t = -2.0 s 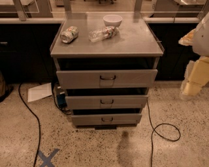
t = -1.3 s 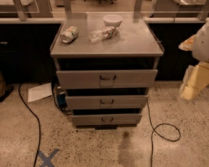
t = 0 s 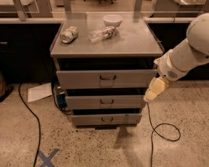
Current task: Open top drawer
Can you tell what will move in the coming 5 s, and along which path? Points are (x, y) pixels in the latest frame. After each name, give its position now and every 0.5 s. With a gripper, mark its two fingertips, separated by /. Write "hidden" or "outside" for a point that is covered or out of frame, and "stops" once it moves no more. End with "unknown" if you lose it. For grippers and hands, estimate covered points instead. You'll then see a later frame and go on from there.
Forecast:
robot gripper with yellow fingers: (154, 62)/(146, 100) (149, 59)/(143, 98) (140, 56)/(136, 92) (137, 58)/(134, 94) (134, 61)/(133, 95) (132, 63)/(131, 96) (129, 64)/(128, 97) (128, 66)/(127, 97) (127, 66)/(125, 95) (127, 68)/(125, 96) (127, 68)/(125, 97)

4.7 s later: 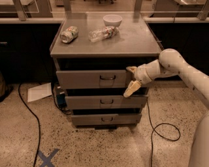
grey top drawer: (107, 74) (107, 74) (107, 74) (107, 74) (107, 75) (107, 77) (107, 77) (107, 78) (107, 79) stops
robot gripper with yellow fingers: (127, 68)/(125, 96) (126, 68)/(125, 97) (125, 67)/(123, 96) (122, 66)/(121, 93) (120, 67)/(121, 94) (117, 70)/(120, 96) (115, 71)/(120, 98) (113, 72)/(118, 100) (112, 76)/(117, 104) (111, 77)/(117, 106) (115, 69)/(121, 97)

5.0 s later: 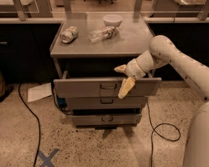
robot gripper with yellow fingers: (115, 69)/(121, 97) (116, 74)/(121, 101) (116, 76)/(121, 103) (115, 77)/(120, 103) (113, 76)/(119, 101) (112, 77)/(119, 102) (112, 77)/(118, 103) (113, 81)/(121, 107) (112, 75)/(120, 102) (112, 71)/(120, 97) (113, 76)/(121, 100)

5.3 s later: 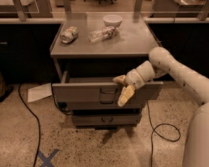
grey top drawer: (107, 83) (108, 84) (108, 84) (108, 85) (108, 85) (108, 86) (108, 86) (108, 88) (108, 89) (108, 93) (108, 93)
robot gripper with yellow fingers: (113, 80)/(120, 105) (114, 80)/(121, 105) (114, 82)/(121, 107) (113, 83)/(121, 107) (113, 83)/(121, 107) (112, 84)/(121, 107) (111, 85)/(121, 108) (110, 87)/(121, 110) (109, 90)/(120, 112) (107, 93)/(119, 116) (105, 95)/(118, 116)

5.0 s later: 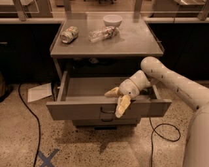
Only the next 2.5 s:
grey top drawer: (108, 93) (109, 95) (109, 96) (109, 97) (110, 98) (110, 101)
robot gripper with yellow fingers: (105, 95)/(118, 116) (105, 99)/(118, 123) (104, 102)/(119, 130) (104, 105)/(119, 134) (104, 105)/(119, 134) (104, 111)/(120, 139)

